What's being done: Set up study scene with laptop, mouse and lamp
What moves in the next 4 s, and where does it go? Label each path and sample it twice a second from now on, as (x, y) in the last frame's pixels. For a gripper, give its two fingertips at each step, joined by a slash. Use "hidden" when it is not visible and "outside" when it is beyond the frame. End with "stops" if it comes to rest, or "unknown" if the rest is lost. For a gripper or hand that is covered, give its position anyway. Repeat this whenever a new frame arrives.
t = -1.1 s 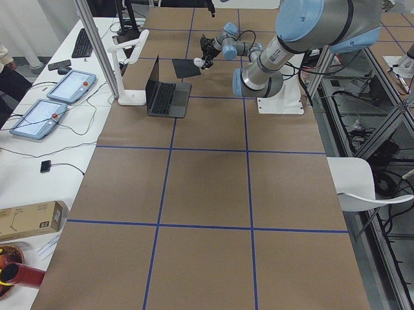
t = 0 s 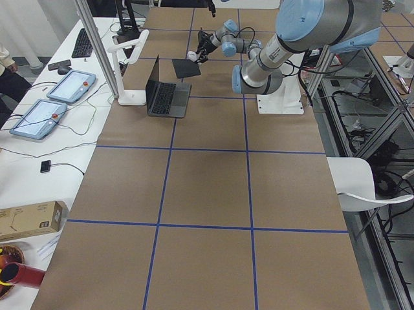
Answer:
white computer mouse: (192, 56) (190, 61) (188, 67) (187, 71) (187, 71) hidden hidden hidden hidden
robot's left gripper: (196, 63)/(195, 56) (194, 61)/(193, 54) (194, 61)/(193, 51) (194, 61)/(193, 50) (195, 59)/(195, 48) (198, 69)/(197, 59) (188, 81)/(188, 71) (176, 101)/(177, 90) (167, 122)/(170, 110)

